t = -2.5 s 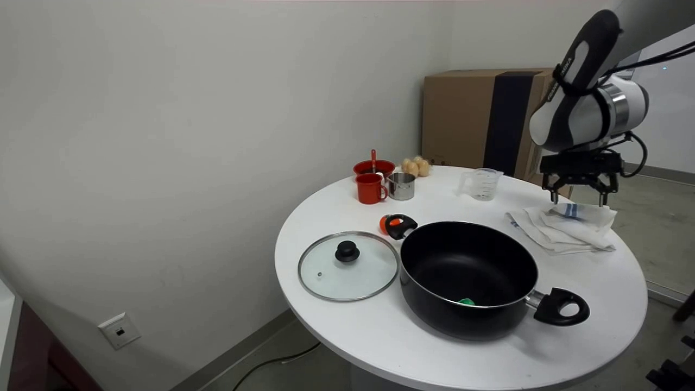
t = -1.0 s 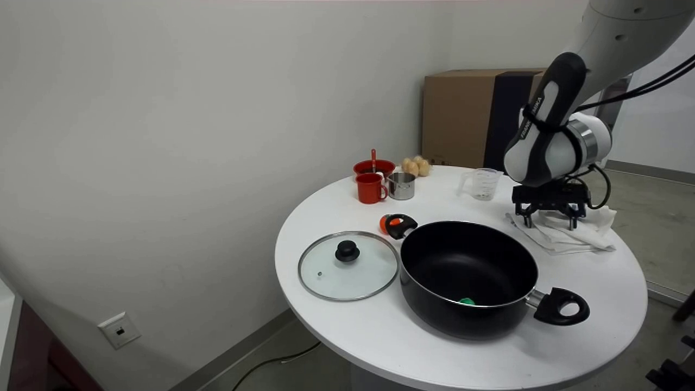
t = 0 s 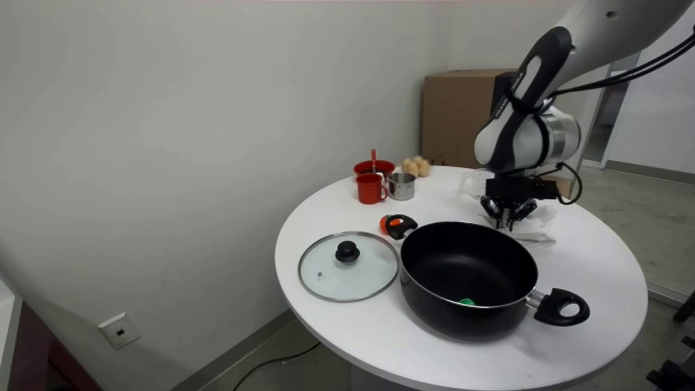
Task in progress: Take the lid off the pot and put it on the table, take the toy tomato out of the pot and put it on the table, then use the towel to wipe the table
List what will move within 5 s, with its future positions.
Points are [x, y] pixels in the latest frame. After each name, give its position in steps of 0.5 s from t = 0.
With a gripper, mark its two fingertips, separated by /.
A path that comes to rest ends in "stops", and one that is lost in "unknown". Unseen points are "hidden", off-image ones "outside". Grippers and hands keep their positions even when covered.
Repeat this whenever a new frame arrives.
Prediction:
white towel with blue stripes: [510, 224] [470, 228] [481, 228] [528, 232] [566, 248] [585, 258] [589, 257] stops
gripper: [506, 232]/[501, 232] [457, 243]/[452, 243] [470, 243]/[465, 243] [522, 242]/[516, 241] [556, 253]/[549, 251] [568, 265]/[561, 263] [576, 257]/[569, 255] [588, 254]/[571, 249] [589, 248]/[550, 236] [592, 253]/[561, 243] [578, 249]/[575, 248]

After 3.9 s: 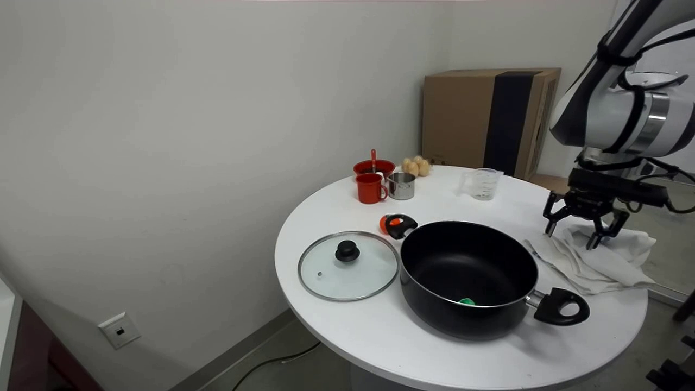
gripper: [587, 249]/[552, 238] [593, 252]/[558, 241] [582, 250]/[575, 248] [575, 253]/[560, 250] [590, 263]/[548, 255] [592, 237]/[547, 236] [586, 234]/[543, 238] [574, 243]/[541, 246] [563, 250]/[555, 250] [569, 244]/[568, 244] [575, 229]/[573, 229]

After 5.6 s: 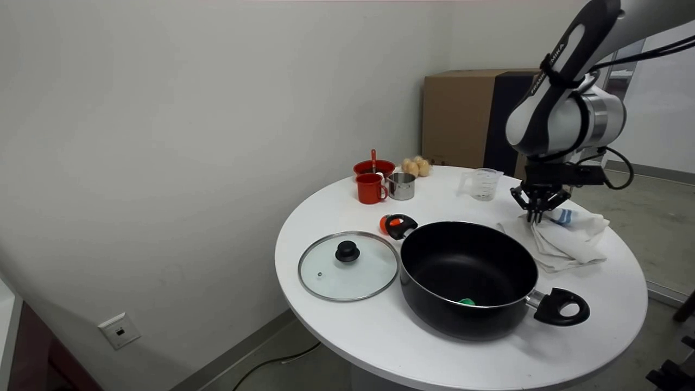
white towel with blue stripes: [557, 238] [514, 222] [478, 218] [445, 217] [440, 221] [437, 226] [473, 228] [512, 230] [454, 233] [442, 239] [476, 235]
gripper: [533, 223]/[532, 223] [498, 211]/[497, 211] [461, 203]/[460, 203] [429, 220]/[428, 220] [412, 241]/[411, 241] [425, 241]/[424, 241] [486, 227]/[485, 227] [502, 229]/[500, 230] [431, 250]/[430, 250] [425, 256]/[423, 256] [466, 242]/[465, 242]

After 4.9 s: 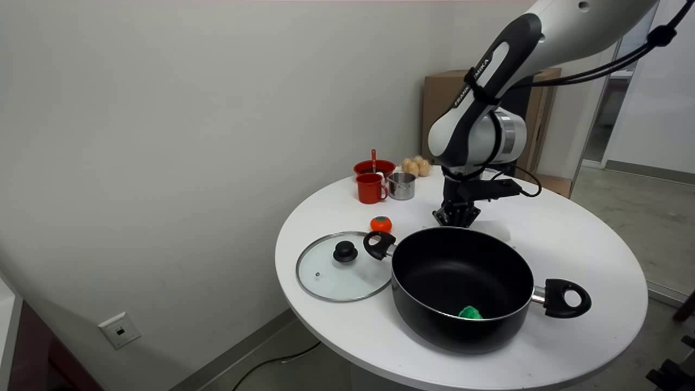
white towel with blue stripes: [468, 235] [496, 235] [525, 235] [533, 237] [481, 246] [483, 249] [516, 242] [551, 236] [546, 247] [524, 258] [552, 254]
black pot: [464, 287] [464, 287] [464, 287] [463, 288] [458, 297] [453, 307] stops
gripper: [454, 245]/[453, 245] [506, 228]/[504, 228] [543, 221]/[542, 221] [510, 235]/[508, 235] [451, 266]/[450, 267] [461, 264]/[459, 264] [492, 244]/[490, 244] [533, 219]/[531, 219] [525, 236]/[524, 236] [498, 259]/[496, 259] [518, 247]/[516, 247]

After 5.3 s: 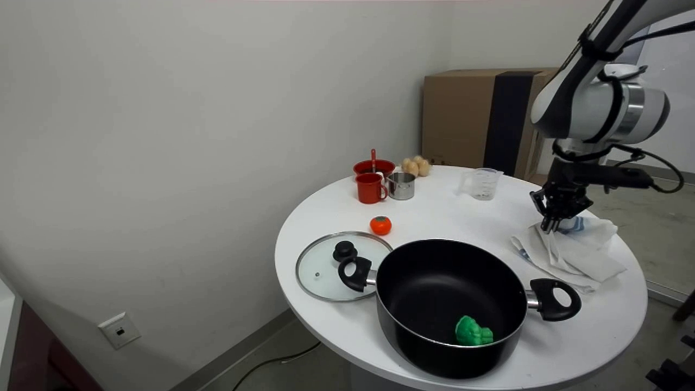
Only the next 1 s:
white towel with blue stripes: [569, 251] [583, 249] [579, 252]
gripper: [549, 234]/[547, 234] [563, 226]/[557, 226] [508, 227]/[483, 227]

